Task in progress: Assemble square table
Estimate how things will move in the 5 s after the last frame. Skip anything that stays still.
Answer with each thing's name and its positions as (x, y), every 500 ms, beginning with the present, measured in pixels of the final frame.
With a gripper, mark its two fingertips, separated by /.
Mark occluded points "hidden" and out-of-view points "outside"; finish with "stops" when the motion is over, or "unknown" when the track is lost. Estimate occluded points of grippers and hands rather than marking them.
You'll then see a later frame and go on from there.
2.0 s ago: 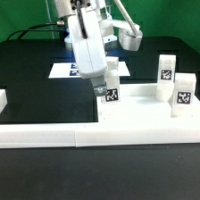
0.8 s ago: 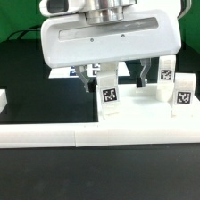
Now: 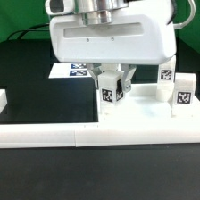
gripper: (105, 89)/(120, 90) (112, 89)/(114, 94) (112, 88)/(116, 96) (98, 92)/(127, 93) (100, 95)/(134, 92) (102, 94)/(119, 95) (111, 94)/(117, 100) (116, 93)/(119, 102) (104, 95)/(136, 99) (95, 98)/(135, 95) (104, 97)/(121, 97)

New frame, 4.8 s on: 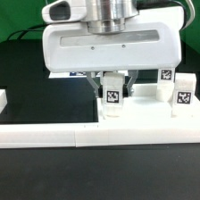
gripper: (102, 97)/(128, 96) (108, 95)/(119, 99) (113, 95)/(114, 101) (112, 93)/(122, 103) (100, 94)/(133, 101) (93, 96)/(126, 96) (101, 95)/(117, 97) (100, 93)/(106, 97) (110, 92)/(105, 98) (120, 90)/(114, 100) (107, 92)/(132, 99)

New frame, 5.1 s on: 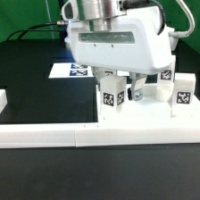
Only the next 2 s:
gripper: (104, 93)/(132, 99) (110, 95)/(121, 98) (116, 95)/(117, 101) (118, 95)/(112, 102) (121, 92)/(108, 105)

